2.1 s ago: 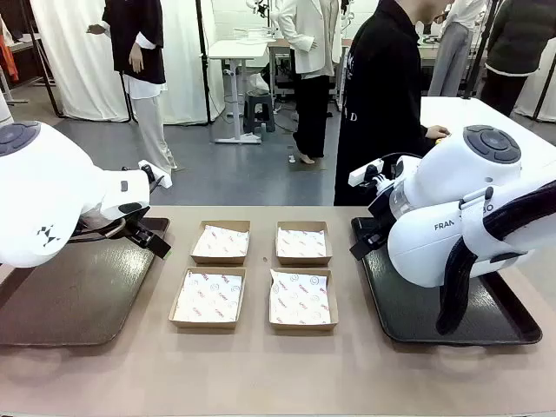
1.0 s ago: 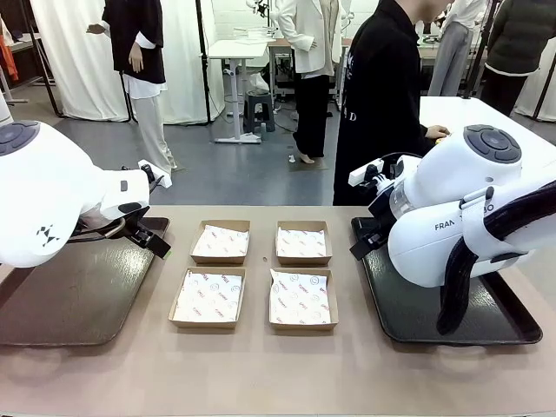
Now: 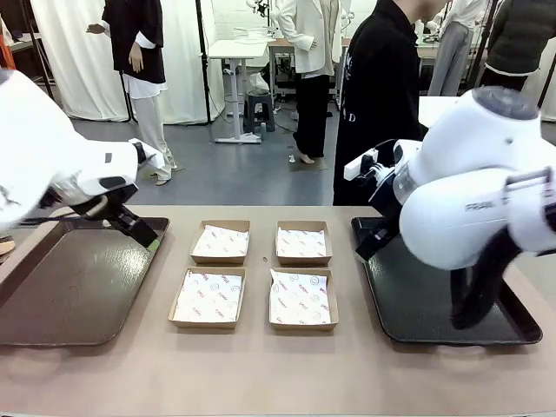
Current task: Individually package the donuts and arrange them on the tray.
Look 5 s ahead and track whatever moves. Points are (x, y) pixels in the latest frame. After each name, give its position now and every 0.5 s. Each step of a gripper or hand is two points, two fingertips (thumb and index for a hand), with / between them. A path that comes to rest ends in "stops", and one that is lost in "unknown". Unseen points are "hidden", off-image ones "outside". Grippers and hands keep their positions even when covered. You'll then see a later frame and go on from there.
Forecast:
yellow frosted donut: hidden (445, 142) (434, 130) (426, 128) (411, 124) (384, 121) (345, 126) (303, 136) (294, 149) (287, 155) (276, 160)
dark donut with pink and white sprinkles: hidden hidden hidden (426, 136) (403, 132) (362, 125) (312, 125) (267, 133) (254, 145) (242, 151) (231, 157)
red frosted donut: hidden hidden hidden (467, 139) (437, 137) (387, 134) (325, 137) (268, 147) (247, 162) (234, 171) (226, 178)
chocolate donut with golden sprinkles: hidden hidden hidden (460, 129) (444, 128) (412, 129) (361, 137) (309, 150) (293, 166) (286, 175) (279, 181)
small black serving tray: hidden hidden (453, 139) (448, 139) (426, 136) (388, 133) (337, 138) (287, 149) (270, 162) (259, 172) (251, 177)
hand on the left: outside outside outside (451, 153)/(447, 161) (411, 143)/(405, 151) (352, 132)/(346, 140) (289, 130)/(282, 138) (236, 136)/(229, 144) (218, 149)/(210, 155) (202, 156)/(195, 162) (191, 162)/(182, 169)
hand on the right: outside (439, 133)/(445, 132) (429, 123)/(435, 123) (427, 120)/(433, 121) (423, 118)/(430, 120) (408, 119)/(416, 120) (375, 129)/(383, 132) (335, 142)/(344, 148) (327, 156)/(337, 163) (321, 161)/(334, 169) (314, 165)/(327, 172)
robot's left gripper: (156, 247)/(126, 227) (107, 260)/(77, 236) (113, 256)/(83, 232) (108, 218)/(86, 227) (45, 157)/(49, 199) outside outside stops
robot's right gripper: (387, 232)/(360, 257) (449, 243)/(424, 276) (453, 243)/(428, 277) (450, 244)/(437, 244) (478, 248)/(490, 217) (518, 257)/(529, 223) (523, 255)/(535, 221) (527, 256)/(539, 222) stops

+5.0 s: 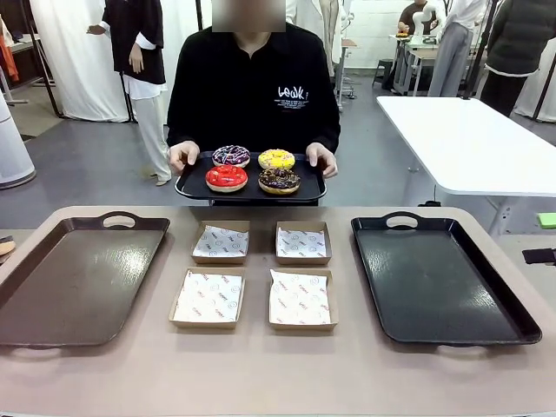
yellow frosted donut: (276, 160) (279, 161) (286, 153) (289, 149) (292, 147) stops
dark donut with pink and white sprinkles: (231, 157) (234, 157) (242, 150) (247, 146) (250, 143) stops
red frosted donut: (226, 178) (229, 178) (239, 169) (243, 164) (247, 159) (249, 155) stops
chocolate donut with golden sprinkles: (279, 181) (282, 181) (290, 171) (293, 166) (295, 162) (297, 158) stops
small black serving tray: (251, 177) (255, 176) (263, 168) (267, 163) (270, 159) (273, 157) stops
hand on the left: (191, 162)/(182, 169) (195, 163)/(186, 169) (204, 156)/(196, 162) (210, 154)/(202, 159) (216, 152)/(206, 158) stops
hand on the right: (314, 165)/(327, 172) (316, 165)/(328, 172) (321, 159)/(333, 164) (321, 156)/(335, 161) (321, 154)/(336, 160) (322, 153)/(337, 159) (330, 158)/(339, 161) stops
robot's right gripper: (527, 256)/(540, 222) (527, 256)/(540, 222) (527, 256)/(540, 222) (526, 256)/(539, 222) (467, 217)/(458, 184) (398, 197)/(367, 177) (370, 223)/(332, 214) (372, 217)/(334, 209) (371, 218)/(333, 210) (368, 219)/(330, 213) (347, 221)/(310, 219)

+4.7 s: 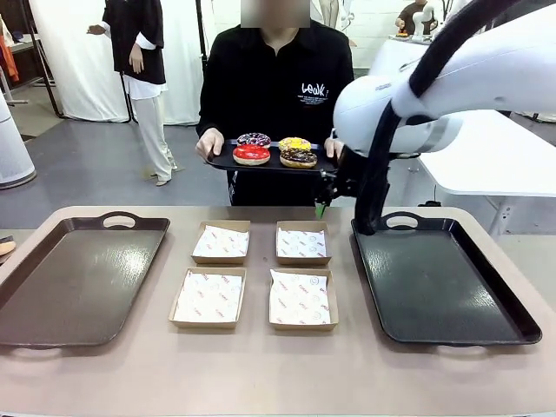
paper-lined cardboard box: (303, 242) (303, 242) (303, 242) (303, 242) (304, 243) (305, 243) (303, 241) (303, 213) (306, 173) (301, 169) (301, 164)
yellow frosted donut: (295, 146) (294, 144) (291, 142) (287, 142) stops
dark donut with pink and white sprinkles: (254, 142) (253, 140) (251, 138) (247, 138) (244, 138) (244, 138) (249, 136) (247, 135) (243, 137) (244, 142) (246, 142)
hand on the left: (217, 153)/(208, 158) (216, 152)/(208, 157) (215, 151)/(207, 156) (212, 152)/(204, 157) (209, 152)/(200, 158) (209, 152)/(200, 157) (214, 148)/(205, 153) (212, 147)/(203, 152) (207, 150)/(199, 156) (261, 122)/(270, 114) (281, 144)/(297, 142)
hand on the right: (330, 155)/(340, 160) (329, 154)/(339, 158) (326, 152)/(335, 157) (320, 150)/(331, 156) (316, 150)/(327, 156) (315, 152)/(326, 155) (321, 146)/(331, 152) stops
robot's right gripper: (358, 219)/(320, 216) (345, 225)/(310, 223) (348, 237)/(313, 234) (344, 242)/(314, 241) (338, 247)/(321, 247) (331, 249)/(328, 248) (330, 247)/(329, 247) (329, 215)/(328, 215) (336, 170)/(335, 170) (331, 167)/(330, 167) (330, 162)/(330, 162)

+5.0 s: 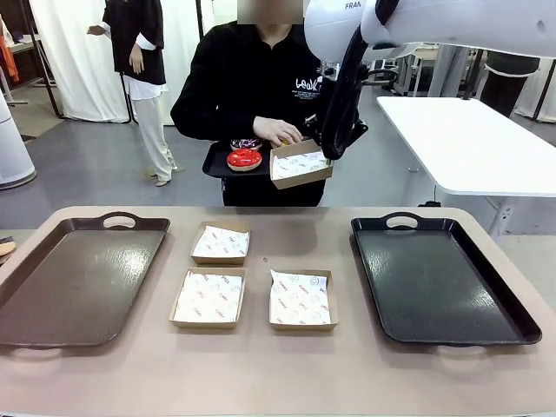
paper-lined cardboard box: (301, 164) (301, 165) (301, 166) (301, 166) (301, 166) (335, 162) (397, 182) (410, 215) stops
yellow frosted donut: (285, 142) (291, 152) (298, 163) (298, 165) (298, 165) (330, 162) (391, 185) (403, 218) stops
dark donut with pink and white sprinkles: (246, 142) (247, 142) (247, 143) (250, 145) (247, 150) (239, 148) (235, 146) (241, 144) (249, 141) (253, 139) (254, 139)
red frosted donut: (244, 160) (246, 160) (247, 161) (249, 161) (246, 166) (239, 163) (234, 160) (241, 158) (249, 155) (252, 154) (253, 153)
chocolate donut with golden sprinkles: hidden hidden hidden hidden hidden (283, 162) (281, 160) (287, 158) (295, 156) stops
hand on the left: (281, 144)/(297, 142) (281, 158)/(301, 157) (281, 171)/(304, 171) (265, 152)/(283, 152) (217, 155)/(218, 163) (200, 157)/(195, 163) (197, 156)/(190, 161) (203, 153)/(196, 159) (212, 149)/(206, 155) (215, 148)/(209, 154) (217, 147)/(210, 153)
hand on the right: (322, 146)/(332, 153) (323, 147)/(333, 154) (324, 148)/(333, 154) (325, 148)/(334, 155) (322, 151)/(332, 158) (314, 153)/(325, 158) (312, 158)/(322, 161) (317, 158)/(327, 160) (325, 154)/(334, 158) (328, 153)/(337, 157) (329, 152)/(338, 157)
robot's left gripper: outside outside outside outside outside outside (101, 155)/(75, 187) (176, 171)/(137, 185) (189, 207)/(149, 209) (206, 228)/(169, 225) (204, 228)/(168, 226)
robot's right gripper: (330, 162)/(330, 162) (330, 163)/(330, 163) (330, 163)/(330, 163) (330, 163)/(330, 163) (330, 163)/(330, 163) (355, 157)/(354, 157) (434, 175)/(433, 175) (441, 215)/(440, 215) stops

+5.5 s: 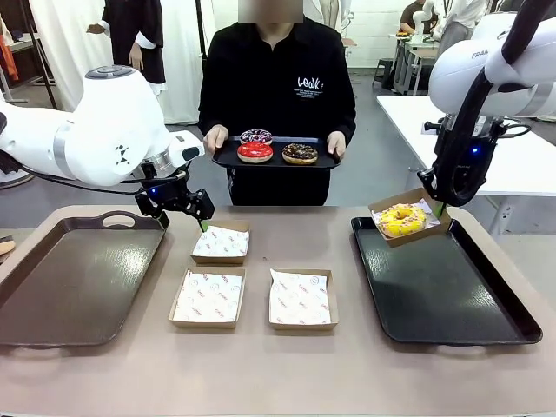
paper-lined cardboard box: (410, 217) (406, 220) (404, 223) (402, 225) (401, 225) (396, 221) (392, 226) (390, 231) (390, 235) stops
yellow frosted donut: (402, 220) (399, 221) (397, 225) (395, 226) (394, 226) (389, 222) (385, 228) (383, 234) stops
hand on the left: (219, 146)/(212, 152) (219, 147)/(213, 153) (220, 148)/(213, 154) (220, 147)/(213, 153) (220, 145)/(214, 152) (221, 144)/(214, 150) (221, 144)/(215, 149) (222, 143)/(215, 149) (222, 143)/(215, 148) (221, 141)/(215, 147) (225, 125)/(223, 130)
robot's left gripper: (205, 228)/(169, 226) (200, 226)/(164, 226) (208, 221)/(173, 224) (211, 222)/(176, 225) (211, 222)/(175, 225) (211, 227)/(176, 229) (211, 231)/(176, 233) stops
robot's right gripper: (439, 215)/(439, 215) (434, 219)/(433, 219) (429, 227)/(429, 227) (430, 225)/(429, 224) (428, 225)/(428, 225) (423, 219)/(423, 219) (416, 227)/(416, 227) (417, 231)/(417, 231) (416, 235)/(416, 235) stops

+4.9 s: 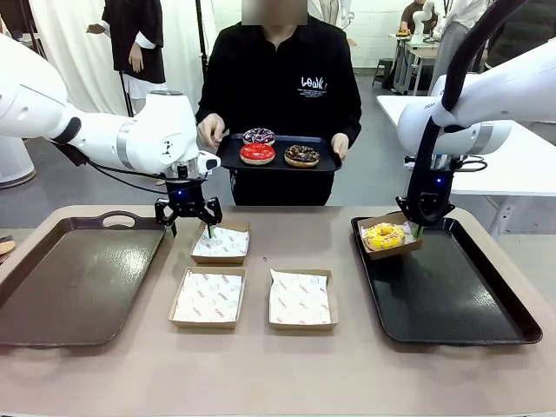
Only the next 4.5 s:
paper-lined cardboard box: (221, 242) (221, 242) (221, 238) (223, 233) (224, 227) (225, 204) (226, 182) stops
dark donut with pink and white sprinkles: (259, 137) (260, 137) (261, 136) (261, 136) (261, 136) (261, 137) (261, 137) (249, 130) (235, 160) (230, 183)
hand on the left: (218, 139)/(215, 146) (252, 70)/(259, 65) (267, 47)/(278, 36) (270, 55)/(281, 44) (272, 63)/(285, 51) (261, 102)/(278, 94) (249, 142)/(270, 140) (233, 134)/(253, 129) (216, 163)/(231, 163) (219, 158)/(233, 156)
robot's left gripper: (211, 236)/(176, 236) (197, 239)/(193, 239) (203, 239)/(189, 239) (197, 239)/(196, 239) (199, 228)/(198, 228) (199, 192)/(199, 192) (200, 173)/(200, 173) stops
robot's right gripper: (417, 236)/(417, 236) (435, 234)/(402, 231) (431, 236)/(405, 234) (439, 231)/(404, 228) (456, 214)/(424, 202) (512, 211)/(493, 185) (539, 218)/(528, 187) (551, 246)/(546, 212) (546, 248)/(543, 213) (546, 249)/(543, 214)

